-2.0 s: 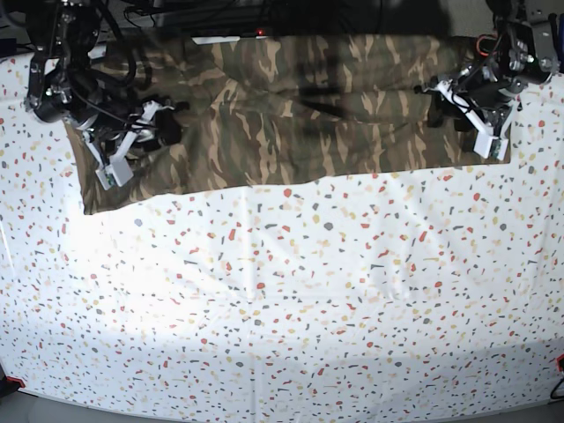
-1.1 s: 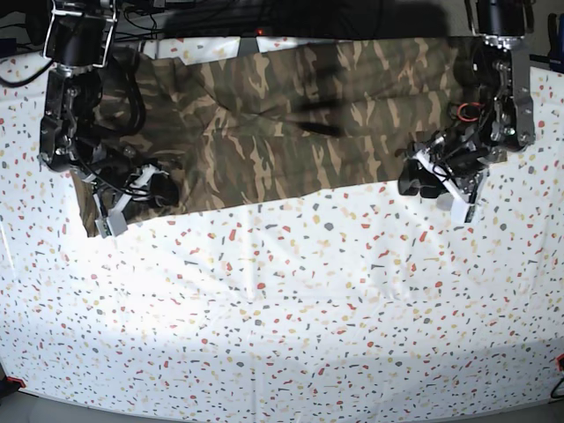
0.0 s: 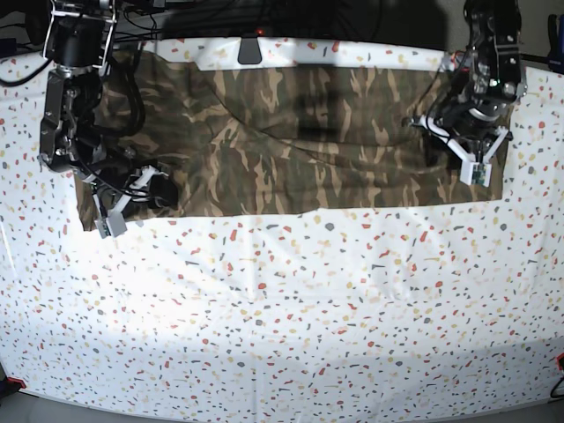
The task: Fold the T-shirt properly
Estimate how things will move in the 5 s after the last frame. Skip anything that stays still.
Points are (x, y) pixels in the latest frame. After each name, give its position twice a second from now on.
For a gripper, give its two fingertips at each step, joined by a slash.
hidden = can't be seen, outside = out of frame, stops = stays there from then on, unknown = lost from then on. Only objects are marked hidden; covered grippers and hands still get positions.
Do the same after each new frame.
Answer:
camouflage T-shirt: (282, 138) (282, 153) (281, 164) (279, 178) stops
robot's left gripper: (440, 149)/(421, 146) (441, 176)/(423, 173) (441, 186)/(422, 183) (440, 204)/(421, 201) (437, 206)/(418, 204) (462, 285)/(442, 277) (492, 206)/(474, 199) (494, 194)/(476, 188) (482, 190)/(481, 190) (471, 182)/(470, 181) (489, 141)/(488, 140)
robot's right gripper: (170, 196)/(161, 198) (160, 217)/(151, 218) (155, 222)/(144, 223) (154, 255)/(145, 254) (143, 267)/(134, 267) (131, 316)/(121, 318) (135, 316)/(125, 318) (135, 315)/(125, 317) (135, 315)/(125, 317) (131, 309)/(121, 311) (133, 293)/(123, 295)

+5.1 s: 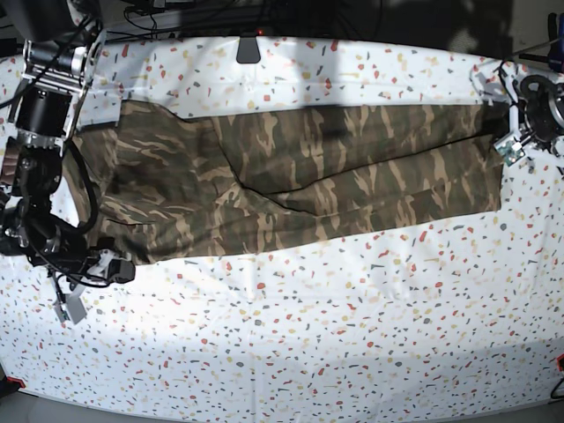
camouflage T-shirt: (276, 177) (276, 177) (276, 177) (276, 177) (276, 177) (276, 177) (276, 177) (271, 172) (263, 163) (266, 158) (266, 158)
robot's left gripper: (494, 144)/(494, 144) (462, 133)/(461, 133) (461, 133)/(460, 133) (460, 134)/(460, 133) (460, 134)/(460, 133) (460, 133)/(460, 133) (460, 133)/(460, 133) (466, 130)/(466, 130) (489, 149)/(489, 148) (487, 103)/(486, 103) (520, 135)/(504, 118)
robot's right gripper: (135, 285)/(125, 287) (189, 211)/(181, 216) (262, 198)/(256, 212) (262, 163)/(254, 198) (251, 179)/(246, 203) (257, 180)/(255, 191) (258, 195)/(258, 196) (204, 147)/(204, 148) (193, 145)/(193, 146) (194, 143)/(194, 144) (211, 131)/(205, 155)

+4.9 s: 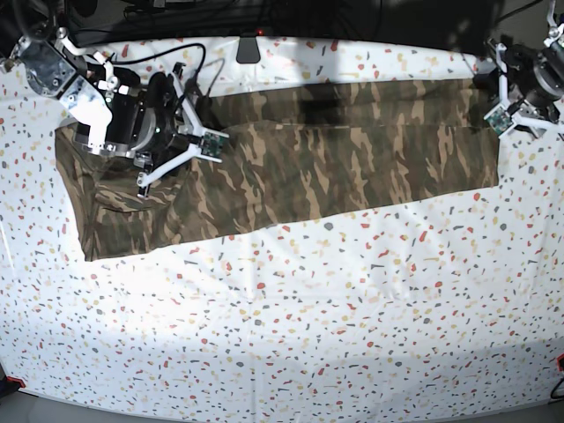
robot's left gripper: (507, 124)/(492, 105) (506, 193)/(482, 181) (426, 189)/(399, 176) (420, 187)/(394, 175) (420, 186)/(394, 174) (420, 184)/(394, 172) (420, 184)/(394, 172) (420, 184)/(394, 172) (420, 184)/(394, 172) (418, 172)/(393, 160) (409, 127)/(388, 118)
robot's right gripper: (204, 127)/(199, 151) (237, 137)/(230, 162) (164, 75)/(162, 100) (161, 75)/(158, 98) (162, 91)/(159, 106) (148, 100)/(148, 101) (107, 87)/(107, 88) (141, 154)/(141, 155) (156, 201)/(156, 202) (167, 218)/(163, 224) (159, 249)/(133, 268)

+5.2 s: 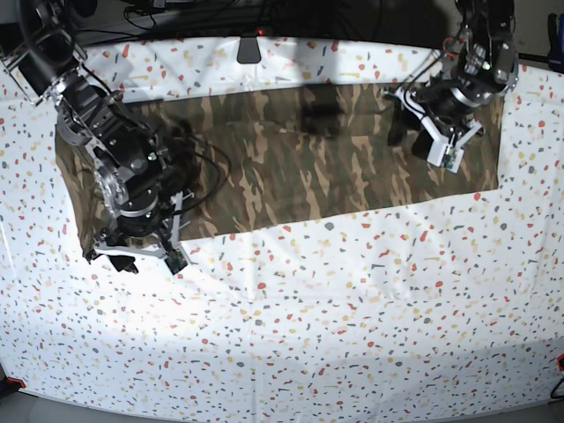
camouflage T-shirt: (269, 160) (308, 173) (314, 174) stops
robot's left gripper: (414, 144)/(394, 137) (465, 177)/(447, 171) (474, 252)/(454, 243) (488, 263)/(452, 247) (488, 261)/(452, 245) (518, 275)/(485, 268) (544, 208)/(522, 209) (530, 207)/(511, 213) (531, 218)/(512, 221) (553, 202)/(530, 202) (532, 173)/(512, 175)
robot's right gripper: (171, 253)/(146, 273) (227, 262)/(199, 281) (258, 278)/(227, 297) (237, 286)/(205, 303) (152, 290)/(121, 300) (63, 231)/(39, 233) (71, 224)/(48, 227) (78, 223)/(54, 227) (178, 182)/(149, 198) (201, 126)/(172, 144) (234, 116)/(206, 140)

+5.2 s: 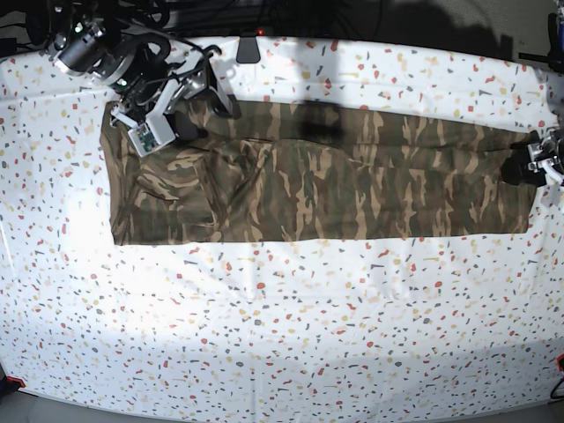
camouflage T-shirt: (314, 174) (314, 176) (302, 178) (279, 178) (260, 177) (254, 176) (249, 174) stops
robot's left gripper: (522, 174)/(503, 177) (511, 178)/(500, 180) (494, 191)/(493, 191) (410, 204)/(408, 204) (351, 193)/(349, 193) (333, 175)/(332, 175) (305, 169)/(291, 164) (241, 186)/(223, 171) (229, 252)/(215, 232) (264, 322)/(245, 302) (316, 398)/(291, 380)
robot's right gripper: (236, 117)/(208, 141) (237, 117)/(209, 141) (236, 129)/(208, 153) (235, 163)/(205, 188) (235, 164)/(205, 188) (235, 164)/(205, 189) (236, 164)/(206, 189) (237, 166)/(207, 191) (180, 219)/(148, 238) (33, 204)/(7, 202) (73, 182)/(53, 178)

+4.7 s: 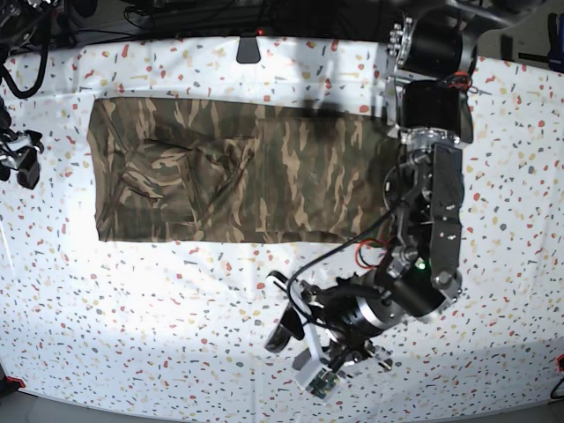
camouflage T-shirt: (247, 174) (247, 174) (248, 174) (260, 174) (291, 195) (327, 209) (345, 211) (350, 205) (353, 201) stops
robot's left gripper: (288, 354)/(266, 337) (347, 391)/(323, 372) (434, 314)/(413, 299) (428, 286)/(407, 270) (455, 232)/(435, 218) (441, 171)/(422, 159) (431, 170)/(412, 158) (431, 169)/(412, 158) (498, 229)/(474, 218) stops
robot's right gripper: (36, 197)/(11, 194) (88, 178)/(69, 174) (141, 181)/(123, 179) (155, 179)/(154, 179) (202, 242)/(201, 242) (287, 259)/(286, 259) (371, 264)/(369, 265) (382, 233)/(381, 234) (379, 234)/(378, 235) (430, 204)/(420, 217) (416, 222)/(406, 236)

